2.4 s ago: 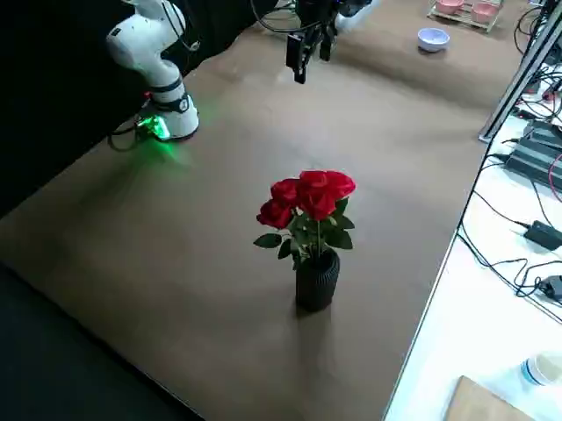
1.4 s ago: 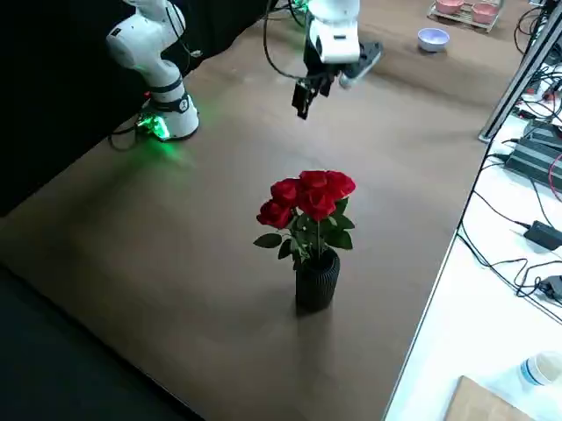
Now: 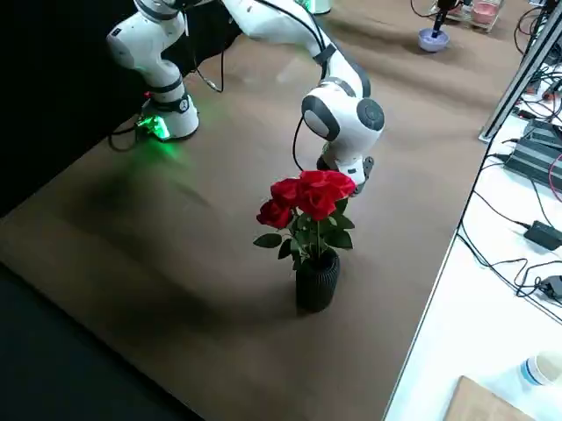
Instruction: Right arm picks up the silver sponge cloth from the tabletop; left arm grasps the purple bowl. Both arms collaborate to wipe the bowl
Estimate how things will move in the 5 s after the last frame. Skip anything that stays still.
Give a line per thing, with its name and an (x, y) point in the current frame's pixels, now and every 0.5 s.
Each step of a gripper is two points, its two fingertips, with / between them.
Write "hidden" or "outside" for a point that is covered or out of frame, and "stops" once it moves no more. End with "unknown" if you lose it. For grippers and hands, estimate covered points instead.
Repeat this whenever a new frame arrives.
purple bowl: (433, 39) (420, 45) (407, 51) (395, 56) hidden hidden hidden (365, 95) stops
silver sponge cloth: hidden hidden hidden hidden hidden hidden hidden (371, 104) (368, 93) stops
robot's left gripper: (434, 35)/(436, 32) (439, 30)/(439, 29) (429, 35)/(430, 34) (397, 49)/(397, 49) (371, 75)/(371, 75) (368, 86)/(368, 85) stops
robot's right gripper: (311, 194)/(318, 179) (310, 192)/(316, 179) (305, 192)/(310, 182) (299, 192)/(303, 184) (304, 190)/(305, 189) (330, 180)/(331, 180) (367, 134)/(367, 134) (374, 99)/(374, 99) (369, 87)/(369, 87) (366, 94)/(366, 93) (362, 97)/(362, 97)

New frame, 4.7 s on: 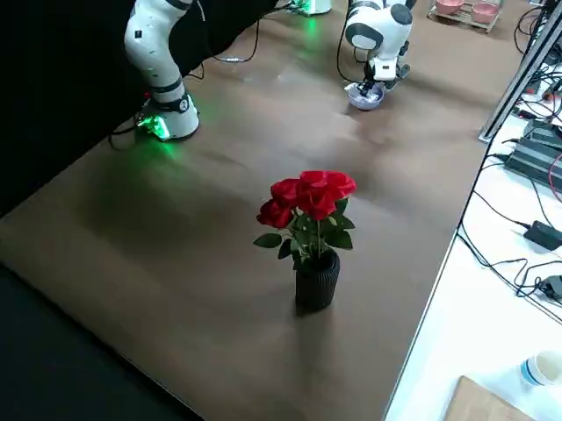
purple bowl: (366, 96) (367, 96) (367, 96) (368, 96) (366, 96) (367, 96) (367, 96) (393, 74) (418, 51) (429, 38) (431, 35)
silver sponge cloth: (363, 93) (365, 94) (368, 95) (370, 96) (367, 94) (362, 89) (357, 84) (335, 127) (313, 171) hidden hidden
robot's left gripper: (369, 86)/(370, 86) (369, 86)/(370, 86) (371, 86)/(371, 86) (371, 86)/(371, 86) (370, 87)/(370, 86) (370, 87)/(370, 86) (371, 86)/(371, 86) (383, 82)/(383, 82) (418, 47)/(418, 47) (439, 25)/(439, 24) (433, 32)/(435, 30)
robot's right gripper: (363, 95)/(363, 94) (363, 98)/(364, 98) (371, 98)/(371, 98) (366, 101)/(367, 100) (359, 99)/(360, 98) (360, 100)/(360, 99) (360, 86)/(360, 86) (357, 118)/(357, 118) (321, 177)/(321, 177) (309, 187)/(313, 182) (321, 192)/(336, 172)

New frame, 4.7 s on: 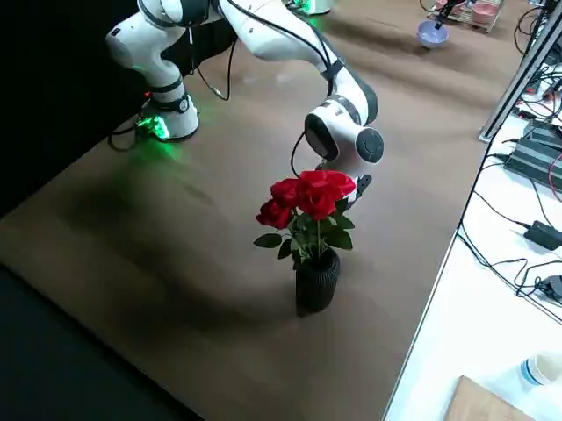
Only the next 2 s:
robot's left gripper: (437, 27)/(438, 26) (436, 31)/(439, 27) outside outside outside
robot's right gripper: (308, 191)/(316, 181) (337, 181)/(354, 158) (345, 119)/(364, 92) (338, 85)/(356, 61) (323, 77)/(343, 55)

